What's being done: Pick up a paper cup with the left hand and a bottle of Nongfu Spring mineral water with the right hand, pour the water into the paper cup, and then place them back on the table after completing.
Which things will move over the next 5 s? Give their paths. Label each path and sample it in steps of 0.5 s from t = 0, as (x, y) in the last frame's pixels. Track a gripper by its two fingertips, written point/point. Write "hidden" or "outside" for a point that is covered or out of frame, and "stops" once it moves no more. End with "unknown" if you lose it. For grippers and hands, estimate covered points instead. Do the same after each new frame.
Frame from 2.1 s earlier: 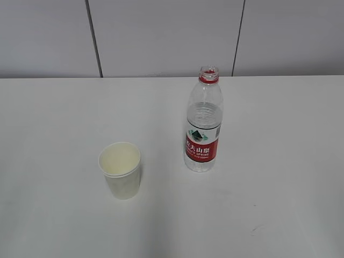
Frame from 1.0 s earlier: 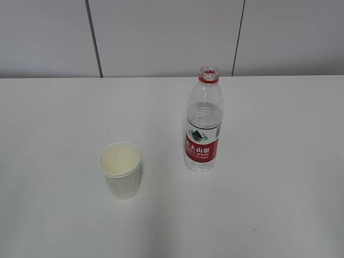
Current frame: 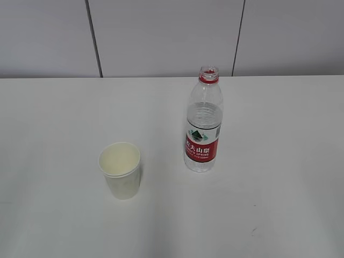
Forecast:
robot's left gripper: outside outside outside outside (9, 125)/(40, 133) (38, 152)/(66, 162) (63, 172)/(86, 186) (78, 168)/(101, 188) (86, 178)/(109, 199) (101, 162)/(122, 184) (110, 167)/(129, 189)

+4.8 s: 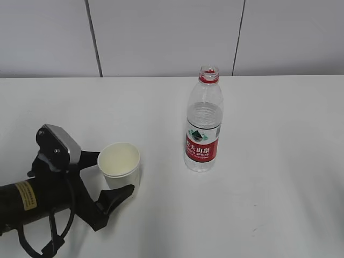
white paper cup: (120, 170) (120, 170) (120, 170) (120, 170) (120, 171) (117, 172) (114, 174) (114, 170) (118, 164) (122, 157) (129, 150)
robot's left gripper: (108, 165)/(128, 187) (110, 171)/(130, 192) (112, 172)/(129, 191) (113, 173)/(128, 191) (115, 174)/(127, 189) (109, 180)/(122, 196) (107, 178)/(120, 193) (107, 178)/(121, 194) (108, 179)/(121, 194) (117, 161)/(131, 175) (124, 151)/(138, 165)
robot's right gripper: outside outside outside outside outside outside (295, 130)/(329, 113) (243, 151)/(267, 134) (223, 153)/(245, 139) (209, 144)/(229, 129) (193, 142)/(215, 124)

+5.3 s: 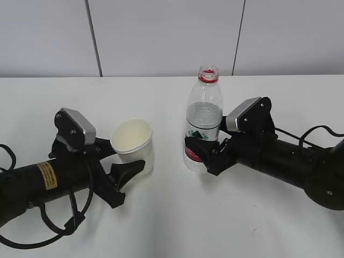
white paper cup: (133, 146) (135, 150) (140, 158) (146, 168) (152, 177) (154, 183) stops
clear water bottle with red label: (203, 121) (203, 121) (202, 122) (197, 119) (191, 115) (190, 118) (190, 120) (189, 120) (188, 116) stops
robot's left gripper: (128, 151)/(141, 165) (130, 154)/(142, 167) (135, 161)/(146, 176) (142, 170)/(151, 189) (146, 177)/(153, 198) (148, 182)/(154, 204) stops
robot's right gripper: (190, 139)/(211, 121) (192, 139)/(207, 126) (193, 137)/(205, 126) (192, 125)/(203, 110) (192, 122)/(199, 103) (196, 119)/(200, 101) (197, 118)/(200, 101) (198, 116)/(199, 99) (197, 110)/(198, 93) stops

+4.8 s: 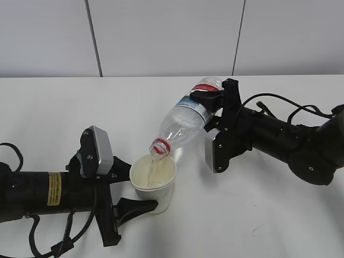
white paper cup: (153, 183) (153, 183) (154, 183) (154, 184) (155, 183) (155, 180) (156, 178) (147, 161) (138, 141) (129, 122) (126, 127)
clear water bottle with red label: (187, 115) (187, 115) (187, 115) (187, 115) (188, 114) (189, 112) (190, 110) (197, 97) (205, 90) (212, 82) (214, 87)
robot's left gripper: (147, 181)/(153, 203) (147, 182)/(153, 203) (147, 182)/(153, 203) (146, 182)/(152, 203) (146, 182)/(152, 204) (147, 184)/(152, 202) (149, 182)/(154, 198) (141, 164)/(148, 178) (128, 143)/(137, 155) (124, 126)/(134, 136) (121, 134)/(131, 143)
robot's right gripper: (197, 109)/(197, 93) (197, 109)/(197, 93) (197, 109)/(197, 93) (197, 109)/(197, 93) (197, 109)/(197, 93) (197, 109)/(197, 93) (198, 109)/(200, 92) (200, 106)/(209, 89) (200, 102)/(213, 90) (203, 98)/(217, 90) (208, 102)/(222, 95)

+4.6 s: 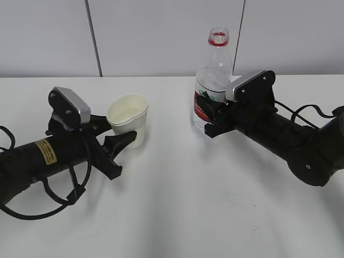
white paper cup: (128, 120) (126, 128) (123, 136) stops
clear water bottle with red label: (213, 81) (214, 88) (216, 94) (214, 95) (213, 100) (215, 103) stops
robot's left gripper: (125, 126)/(135, 136) (121, 136)/(131, 145) (119, 142)/(129, 151) (116, 141)/(133, 154) (107, 150)/(126, 163) (105, 153)/(124, 167) (62, 153)/(85, 163) (36, 148)/(61, 155) (16, 120)/(43, 128) outside/(1, 132) outside
robot's right gripper: (204, 97)/(218, 89) (207, 102)/(222, 95) (207, 108)/(221, 101) (205, 109)/(219, 102) (204, 114)/(218, 108) (209, 126)/(232, 116) (240, 131)/(267, 123) (274, 124)/(303, 123) (279, 102)/(307, 104) (290, 104)/(321, 101) (307, 114)/(338, 110)

